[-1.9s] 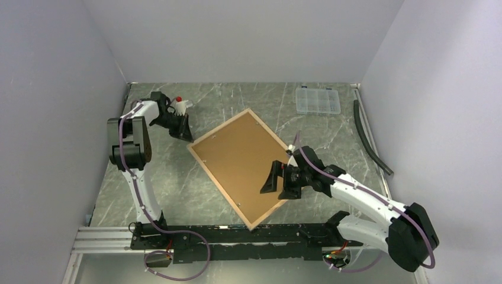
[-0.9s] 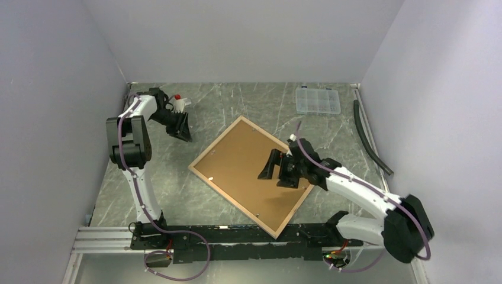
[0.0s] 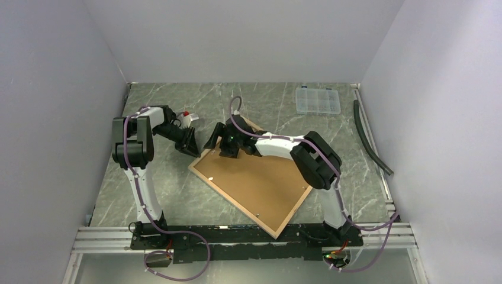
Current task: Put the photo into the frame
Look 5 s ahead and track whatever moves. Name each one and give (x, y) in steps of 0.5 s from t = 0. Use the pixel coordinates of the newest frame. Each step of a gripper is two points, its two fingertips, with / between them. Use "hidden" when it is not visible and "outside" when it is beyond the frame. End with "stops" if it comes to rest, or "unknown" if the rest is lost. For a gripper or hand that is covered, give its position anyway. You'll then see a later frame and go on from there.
wooden picture frame with photo: (256, 171) (256, 171) (256, 171) (256, 171) (256, 171) (256, 171) (256, 171) (255, 170) (248, 167) (239, 162) (238, 158)
robot's left gripper: (199, 156)/(201, 156) (199, 156)/(201, 156) (199, 156)/(200, 156) (199, 156)/(200, 156) (193, 148)/(196, 148) (179, 140)/(189, 142) (173, 142)/(187, 145) (176, 153)/(187, 166) (180, 147)/(184, 171) (199, 143)/(195, 161) (200, 149)/(198, 153)
robot's right gripper: (205, 147)/(219, 154) (201, 146)/(214, 152) (201, 145)/(213, 151) (199, 144)/(211, 150) (214, 161)/(229, 157) (226, 203)/(237, 194) (230, 206)/(236, 200) (233, 201)/(234, 200) (223, 176)/(224, 175) (216, 174)/(218, 173) (212, 169)/(224, 160)

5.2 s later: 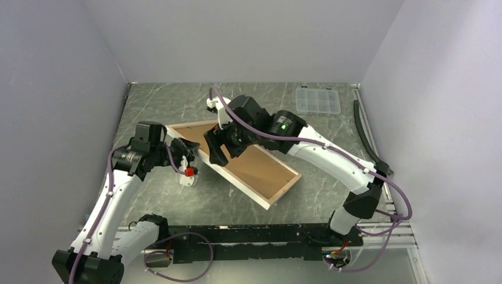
wooden picture frame with photo: (238, 156) (231, 149) (229, 146) (229, 141) (230, 135) (236, 140) (237, 147) (236, 154) (236, 160) stops
robot's left gripper: (199, 146)/(197, 150) (196, 141)/(195, 146) (195, 143)/(195, 148) (192, 120)/(195, 147) (183, 106)/(195, 133) (166, 111)/(181, 128) (166, 130)/(181, 143) (165, 134)/(181, 144) (162, 134)/(179, 143) (159, 145)/(177, 148) (155, 145)/(172, 143)
robot's right gripper: (211, 161)/(226, 147) (224, 172)/(237, 153) (233, 160)/(241, 147) (232, 147)/(236, 141) (240, 117)/(245, 115) (259, 122)/(263, 122) (265, 146)/(270, 147) (265, 154)/(273, 158) (269, 153)/(286, 161) (302, 138)/(322, 147) (338, 151)/(357, 164)

